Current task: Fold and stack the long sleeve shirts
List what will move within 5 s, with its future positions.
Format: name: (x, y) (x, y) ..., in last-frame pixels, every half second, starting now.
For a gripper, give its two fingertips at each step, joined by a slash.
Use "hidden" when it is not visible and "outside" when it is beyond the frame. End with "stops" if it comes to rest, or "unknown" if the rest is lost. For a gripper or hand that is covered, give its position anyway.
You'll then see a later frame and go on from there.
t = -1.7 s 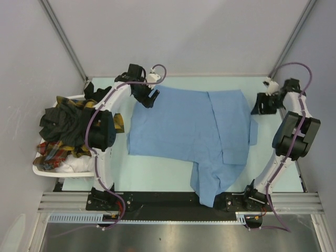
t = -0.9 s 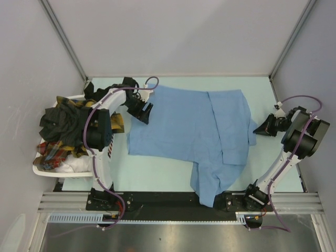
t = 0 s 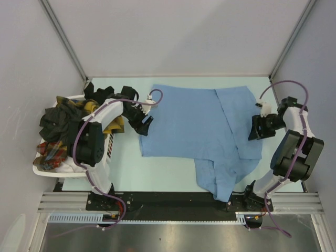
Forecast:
light blue long sleeve shirt: (207, 131) (207, 131) (207, 131) (208, 130) (210, 126) (210, 125) (210, 125) (211, 124) (209, 131) (208, 137) (209, 135)
robot's left gripper: (141, 126)/(147, 135) (143, 129)/(149, 139) (143, 130)/(149, 139) (143, 128)/(150, 137) (137, 109)/(146, 117) (144, 75)/(152, 84) (149, 89)/(155, 98) (148, 79)/(155, 89) (146, 86)/(152, 97) (148, 95)/(151, 106) (156, 105)/(158, 115)
robot's right gripper: (250, 139)/(257, 138) (250, 148)/(261, 148) (253, 149)/(257, 149) (254, 118)/(254, 118) (246, 55)/(246, 55) (250, 46)/(250, 46) (249, 50)/(249, 50) (255, 37)/(255, 37) (263, 87)/(263, 87) (261, 112)/(261, 112) (260, 96)/(260, 96)

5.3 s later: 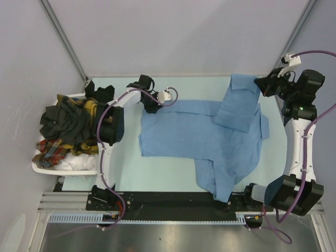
robot's left gripper: (155, 109)/(156, 113) (155, 108)/(156, 117) (177, 90)/(182, 110) (202, 97)/(207, 116) (208, 94)/(212, 105) (207, 117)/(207, 117) (202, 149)/(202, 149) (200, 151)/(200, 151) (175, 107)/(175, 107) (159, 111)/(159, 111) (149, 116)/(157, 118)
robot's right gripper: (256, 80)/(256, 80) (242, 80)/(242, 80) (228, 91)/(228, 91) (223, 94)/(223, 94) (219, 101)/(219, 101) (233, 104)/(238, 106) (242, 103)/(246, 104) (245, 108)/(248, 109) (243, 111)/(246, 112) (242, 111)/(245, 111) (243, 105)/(246, 104)

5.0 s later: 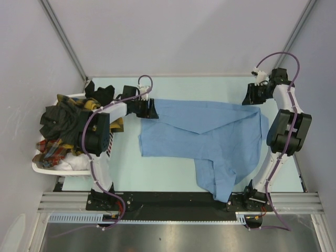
robot's left gripper: (150, 116)/(158, 117) (143, 114)/(151, 117) (145, 114)/(153, 119) (145, 111)/(153, 115) (145, 111)/(152, 115) (146, 110)/(153, 114) (145, 118)/(150, 121) (143, 115)/(149, 118) (140, 99)/(148, 102) (141, 103)/(147, 105) (145, 107)/(145, 107)
robot's right gripper: (243, 104)/(246, 104) (238, 113)/(245, 111) (240, 112)/(246, 110) (242, 115)/(247, 113) (250, 113)/(250, 113) (250, 109)/(253, 109) (247, 106)/(249, 105) (243, 99)/(246, 97) (258, 104)/(266, 102) (257, 114)/(264, 114) (254, 112)/(254, 112)

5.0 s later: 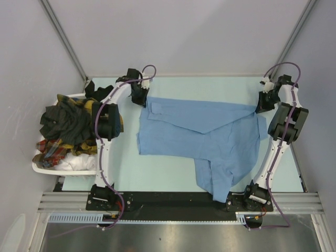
light blue long sleeve shirt: (205, 137) (201, 134) (201, 133) (201, 133) (201, 133) (201, 133) (202, 133) (203, 128) (203, 123) stops
robot's left gripper: (145, 107)/(145, 107) (139, 106)/(141, 106) (137, 106)/(143, 111) (142, 144)/(144, 153) (138, 149)/(139, 157) (138, 150)/(138, 156) (142, 153)/(142, 154) (143, 134)/(143, 134) (147, 122)/(147, 122) (146, 117)/(146, 117) (146, 116)/(146, 116)
robot's right gripper: (255, 113)/(255, 113) (250, 103)/(250, 103) (254, 115)/(265, 110) (241, 162)/(243, 155) (239, 169)/(240, 164) (241, 163)/(241, 163) (244, 160)/(244, 160) (249, 143)/(249, 143) (245, 121)/(245, 121) (242, 119)/(242, 119) (243, 116)/(243, 116)

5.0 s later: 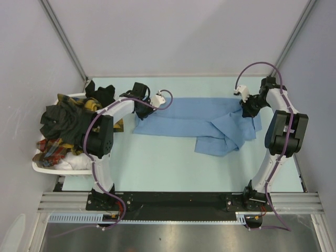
robot's left gripper: (146, 116)/(146, 116) (146, 113)/(149, 119) (187, 141)/(187, 152) (215, 145)/(215, 156) (230, 154)/(230, 154) (229, 123)/(229, 123) (230, 110)/(230, 110) (229, 110)/(229, 110) (199, 114)/(205, 114) (190, 98)/(193, 117) (189, 105)/(190, 125)
robot's right gripper: (243, 116)/(243, 116) (254, 121)/(259, 117) (239, 141)/(246, 136) (250, 134)/(262, 134) (260, 123)/(271, 122) (256, 125)/(266, 123) (242, 129)/(247, 133) (235, 128)/(235, 128) (245, 120)/(245, 120) (250, 130)/(250, 130) (268, 125)/(268, 125)

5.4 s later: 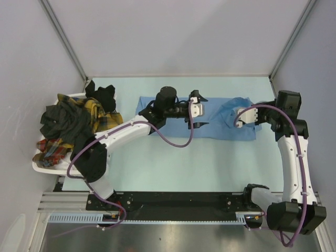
robot's left gripper: (207, 101)/(208, 122) (224, 97)/(225, 118) (234, 110)/(233, 121) (229, 109)/(229, 109) (221, 94)/(221, 94) (222, 95)/(222, 95) (220, 99)/(220, 99) (211, 93)/(218, 105) (215, 97)/(218, 105) (219, 101)/(219, 101) (217, 108)/(217, 108)
robot's right gripper: (263, 103)/(263, 103) (246, 106)/(246, 106) (239, 109)/(239, 109) (249, 108)/(258, 89) (251, 104)/(262, 101) (237, 94)/(240, 99) (234, 89)/(234, 89) (237, 85)/(237, 85) (230, 96)/(230, 96) (228, 104)/(231, 99) (223, 119)/(230, 107)

